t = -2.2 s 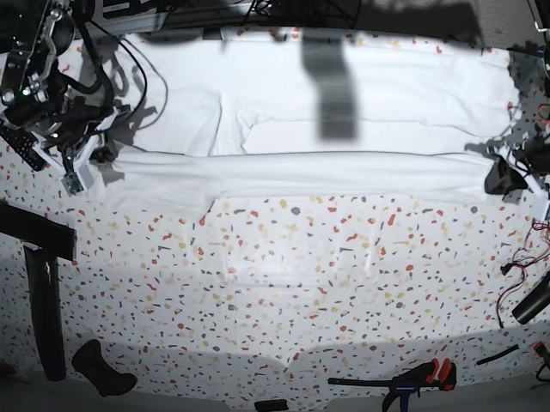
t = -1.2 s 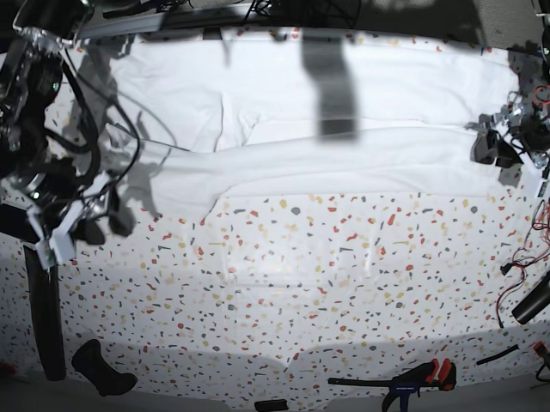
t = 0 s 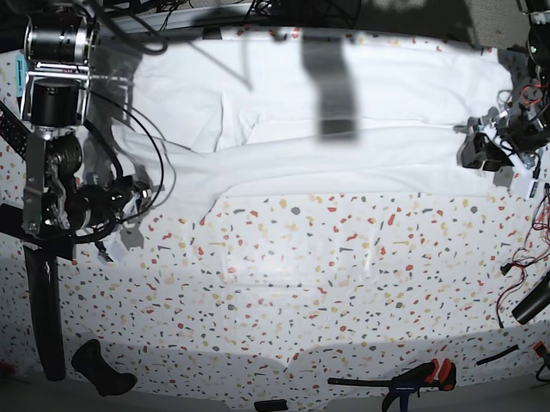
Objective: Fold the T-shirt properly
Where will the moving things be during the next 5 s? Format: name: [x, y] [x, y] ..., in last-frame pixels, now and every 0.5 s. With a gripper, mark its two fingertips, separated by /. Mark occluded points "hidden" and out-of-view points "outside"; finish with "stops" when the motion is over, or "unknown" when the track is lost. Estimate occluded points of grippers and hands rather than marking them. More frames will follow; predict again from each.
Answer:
white T-shirt: [294, 120] [293, 122] [291, 121] [288, 115] [286, 110] [286, 110] [286, 110] [285, 110] [282, 110] [278, 108] [276, 102]
robot's left gripper: [477, 166]/[460, 162] [477, 166]/[460, 162] [477, 165]/[461, 161] [478, 167]/[462, 163] [487, 170]/[470, 165] [458, 170]/[441, 161] [459, 180]/[441, 171] [446, 181]/[445, 180] [429, 138]/[428, 137] [458, 96]/[457, 95] [470, 98]/[470, 96]
robot's right gripper: [148, 218]/[131, 223] [134, 239]/[133, 240] [162, 197]/[161, 198] [158, 77]/[156, 79] [136, 63]/[135, 65] [135, 65]/[134, 66] [135, 64]/[134, 66] [136, 64]/[135, 66] [133, 66]/[132, 67] [128, 67]/[127, 69] [113, 72]/[111, 73]

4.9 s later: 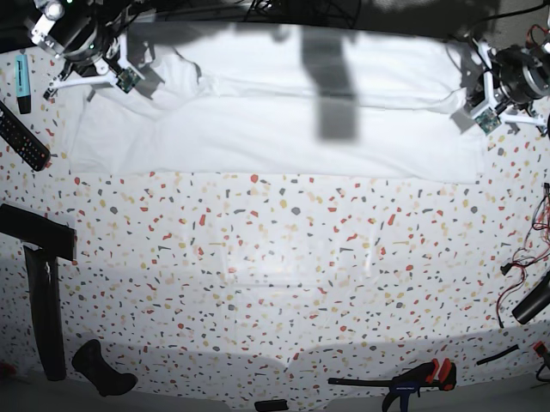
white T-shirt: [277, 103] [276, 100] [276, 100] [276, 100] [276, 100] [277, 122] [280, 145] [282, 161] stops
robot's left gripper: [470, 98]/[469, 97] [483, 82]/[482, 81] [523, 113]/[501, 93] [504, 148]/[480, 131] [444, 122]/[418, 109] [440, 124]/[417, 117] [440, 139]/[419, 133] [441, 145]/[419, 139] [451, 183]/[426, 172] [500, 195]/[472, 183] [506, 181]/[482, 178]
robot's right gripper: [113, 71]/[112, 73] [113, 72]/[112, 73] [153, 59]/[132, 83] [190, 110]/[165, 135] [179, 99]/[156, 116] [185, 115]/[162, 129] [176, 175]/[153, 185] [171, 203]/[148, 213] [172, 250]/[147, 260] [178, 242]/[156, 260] [193, 162]/[170, 184]

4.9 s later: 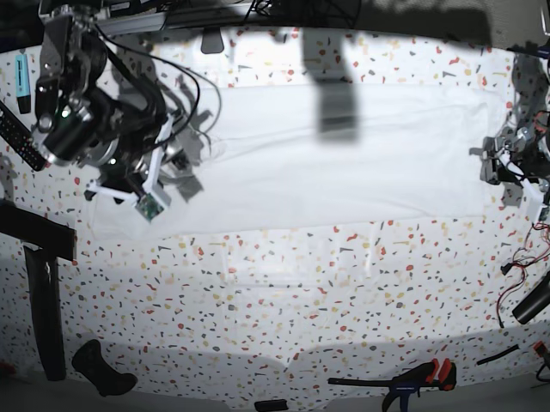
white T-shirt: [284, 158] [284, 158] [284, 158] [286, 157] [297, 160] [325, 164] [313, 168] [293, 167] [280, 166] stops
robot's left gripper: [509, 181]/[484, 177] [508, 158]/[490, 161] [499, 145]/[486, 149] [477, 142]/[465, 145] [484, 155]/[483, 155] [521, 164]/[518, 164] [469, 194]/[466, 193] [405, 182]/[402, 181] [375, 181]/[372, 179] [367, 192]/[347, 184] [366, 185]/[346, 177]
robot's right gripper: [194, 180]/[171, 202] [147, 127]/[122, 146] [139, 132]/[113, 150] [139, 132]/[113, 150] [140, 132]/[114, 150] [145, 132]/[119, 151] [145, 132]/[119, 151] [145, 132]/[119, 151] [144, 132]/[119, 150] [143, 130]/[117, 148] [63, 186]/[28, 188]

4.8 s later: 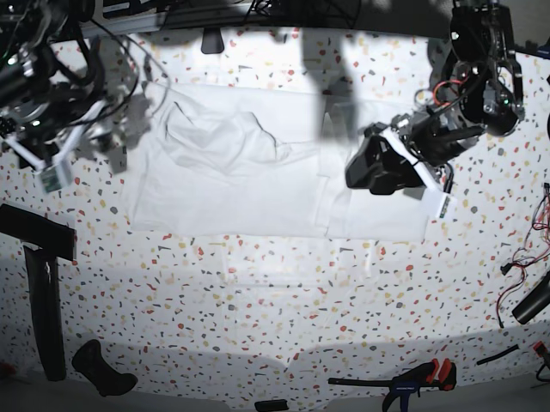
white T-shirt: [278, 163] [278, 163] [278, 163] [279, 164] [303, 177] [327, 192] [340, 201] [338, 196] [341, 193] [350, 189] [351, 189]
robot's left gripper: [366, 188]/[346, 180] [382, 184]/[361, 173] [427, 186]/[405, 174] [425, 171]/[403, 160] [420, 178]/[397, 167] [406, 163]/[385, 156] [364, 162]/[344, 151] [363, 174]/[342, 160] [477, 184]/[453, 176] [520, 187]/[497, 184] [514, 188]/[491, 183]
robot's right gripper: [105, 169]/[66, 186] [89, 175]/[62, 173] [148, 168]/[122, 172] [180, 174]/[164, 176] [173, 214]/[171, 214] [261, 240]/[259, 241] [359, 264]/[356, 265] [362, 241]/[360, 243] [368, 239]/[366, 241] [420, 193]/[403, 211] [398, 259]/[379, 280]

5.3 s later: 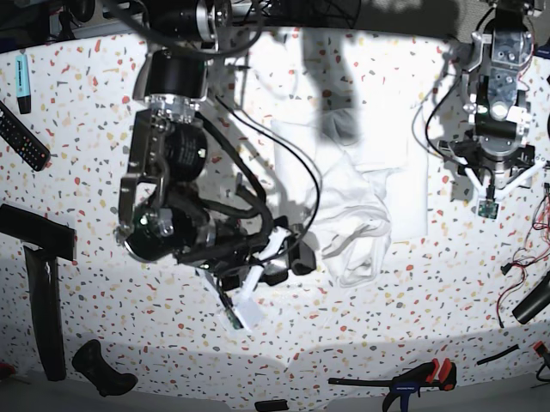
white T-shirt: [351, 189] [352, 187] [352, 189] [352, 190] [352, 191] [353, 190] [354, 184] [338, 170] [331, 166] [325, 165] [324, 165]
robot's left gripper: [502, 187]/[478, 182] [523, 196]/[501, 190] [540, 199]/[518, 192] [522, 216]/[498, 212] [399, 219]/[373, 207] [389, 138]/[366, 128] [413, 168]/[391, 157] [397, 185]/[376, 175] [392, 183]/[371, 173] [405, 205]/[379, 190] [465, 119]/[442, 103]
robot's right gripper: [319, 288]/[294, 300] [401, 187]/[384, 203] [461, 116]/[450, 139] [394, 287]/[369, 311] [334, 300]/[311, 311] [346, 257]/[327, 267] [325, 172]/[308, 189] [308, 107]/[290, 124] [302, 109]/[282, 129] [234, 149]/[208, 166] [170, 59]/[144, 72]

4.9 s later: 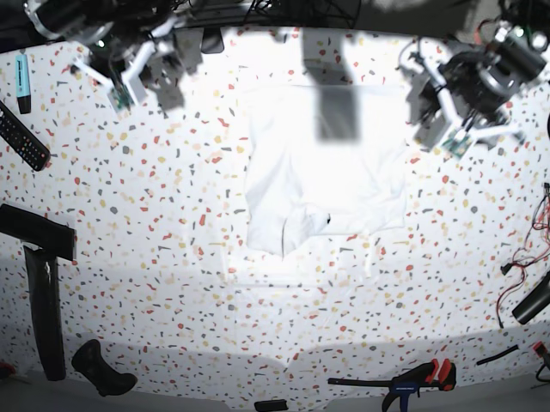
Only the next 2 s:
robot's left gripper: [448, 136]/[425, 119] [507, 49]/[485, 33] outside outside outside
robot's right gripper: [179, 77]/[153, 91] outside/[124, 11] outside outside outside

